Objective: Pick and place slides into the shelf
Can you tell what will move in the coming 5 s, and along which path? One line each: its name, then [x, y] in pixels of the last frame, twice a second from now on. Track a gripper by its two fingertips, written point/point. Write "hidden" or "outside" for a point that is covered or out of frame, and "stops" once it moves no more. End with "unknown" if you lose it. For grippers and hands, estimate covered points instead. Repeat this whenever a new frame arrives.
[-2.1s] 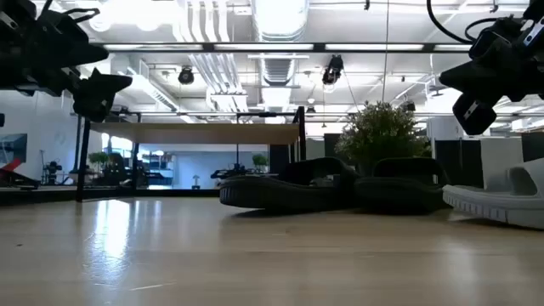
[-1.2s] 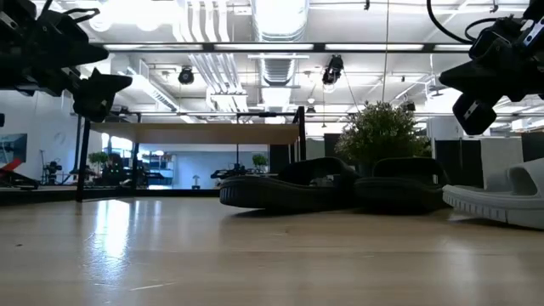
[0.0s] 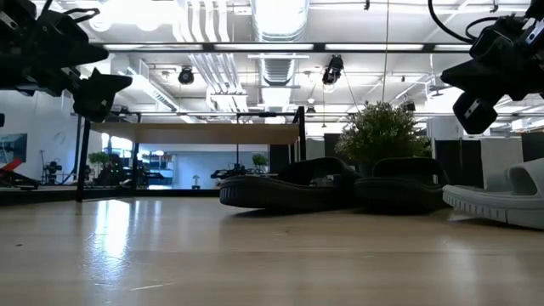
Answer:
robot's left gripper: [128, 92]/[107, 70] [128, 92]/[107, 70] [128, 92]/[107, 70] [128, 92]/[107, 70] [128, 92]/[107, 70] [128, 92]/[107, 70] [130, 34]/[107, 2] outside [150, 37]/[142, 9] [171, 24]/outside [186, 33]/[182, 2]
robot's right gripper: [442, 80]/[442, 81] [442, 78]/[442, 78] [428, 55]/[428, 56] [427, 55]/[427, 55] [427, 55]/[427, 55] [420, 57]/[420, 58] [420, 51]/[420, 51] [413, 54]/[412, 67] [416, 53]/[421, 65] [431, 54]/[436, 61] [416, 67]/[418, 71]

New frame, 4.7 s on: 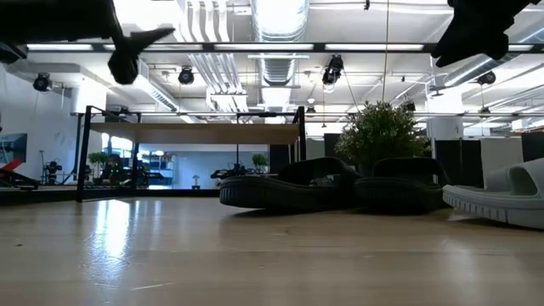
black slide sandal: [402, 186] [402, 186] [402, 186] [402, 186] [402, 186] [402, 186] [405, 183] [399, 130] [348, 42] [278, 39] [248, 83]
robot's left gripper: [178, 34]/[173, 2] [185, 28]/outside [187, 24]/[188, 4] [158, 55]/[160, 51] [149, 78]/[150, 78] [149, 82]/[150, 82] [154, 88]/[155, 90] [158, 78]/[159, 79] [152, 78]/[154, 79] [127, 83]/[129, 84] [117, 66]/[120, 65]
robot's right gripper: [433, 59]/[436, 67] [399, 72]/[403, 72] [427, 90]/[428, 85] [434, 129]/[437, 123] [415, 155]/[420, 148] [407, 172]/[412, 163] [413, 178]/[417, 169] [408, 161]/[409, 161] [334, 38]/[334, 38] [260, 58]/[260, 58] [232, 104]/[233, 104]

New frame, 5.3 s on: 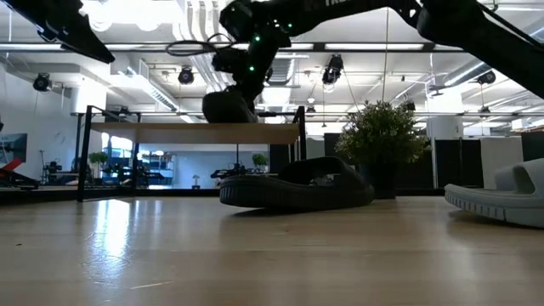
robot's left gripper: [114, 63]/[117, 63] [115, 67]/[118, 68] [117, 66]/[121, 67] [125, 69]/[127, 69] [127, 62]/[133, 55] [132, 60]/[138, 55] [133, 61]/[139, 56] [130, 67]/[135, 63] [127, 69]/[129, 68] stops
robot's right gripper: [236, 110]/[236, 110] [238, 116]/[240, 114] [239, 107]/[245, 102] [264, 93]/[272, 93] [277, 126]/[277, 126] [263, 124]/[263, 124] [291, 96]/[291, 96] [327, 51]/[328, 51] [339, 91]/[349, 87] [326, 135]/[341, 129] [313, 147]/[329, 137]

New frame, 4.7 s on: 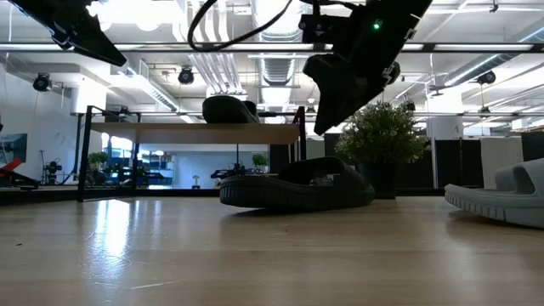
black slide sandal: [298, 186] [298, 186] [265, 132] [233, 77] [201, 23] [167, 47] [182, 91] [185, 104] [190, 107] stops
robot's left gripper: [126, 68]/[128, 67] [126, 67]/[128, 67] [126, 67]/[128, 67] [126, 67]/[128, 67] [122, 48]/[125, 45] [93, 31]/[97, 24] [104, 46]/[107, 41] [113, 50]/[117, 47] [117, 43]/[122, 38] [128, 52]/[132, 49] [123, 48]/[127, 43]
robot's right gripper: [319, 133]/[333, 125] [318, 157]/[334, 145] [335, 179]/[344, 168] [304, 150]/[304, 150] [218, 19]/[218, 19] [191, 58]/[191, 58] [206, 95]/[207, 95] [202, 104]/[207, 101] [209, 97]/[218, 90] [209, 101]/[219, 94] [193, 76]/[206, 69]

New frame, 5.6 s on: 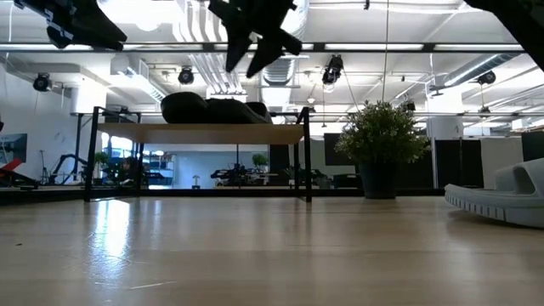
robot's left gripper: [127, 52]/[130, 46] [135, 66]/[137, 61] [143, 77]/[145, 74] [138, 61]/[144, 57] [136, 64]/[143, 60] [137, 67]/[143, 64] [137, 68]/[143, 64] [144, 87]/[146, 84] [174, 103]/[176, 105] [172, 74]/[175, 74] [156, 58]/[160, 56]
robot's right gripper: [230, 74]/[247, 79] [210, 101]/[215, 104] [240, 104]/[240, 104] [285, 107]/[285, 107] [278, 124]/[278, 124] [267, 116]/[267, 116] [263, 116]/[263, 116] [278, 100]/[278, 100] [283, 104]/[283, 104] [288, 107]/[288, 107] [280, 112]/[280, 112]

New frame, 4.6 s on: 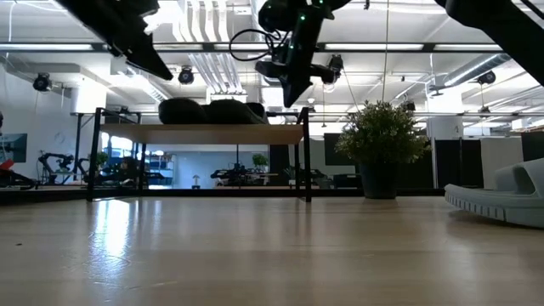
light grey slide sandal: [516, 190] [516, 190] [516, 190] [516, 190] [516, 190] [516, 190] [508, 190] [483, 186] [433, 177] [357, 163] [270, 176]
robot's left gripper: [167, 75]/[170, 75] [154, 56]/[158, 54] [156, 58]/[159, 56] [159, 60]/[162, 54] [165, 72]/[168, 66] [166, 73]/[169, 63] [164, 66]/[167, 56] [167, 71]/[169, 62] [166, 70]/[169, 60] [167, 68]/[170, 59] [156, 40]/[155, 27]
robot's right gripper: [286, 107]/[286, 107] [277, 117]/[277, 117] [272, 118]/[272, 118] [331, 81]/[331, 81] [475, 50]/[476, 50] outside outside [479, 165]/[489, 167] [420, 132]/[420, 132] [334, 112]/[334, 112] [242, 139]/[243, 140]

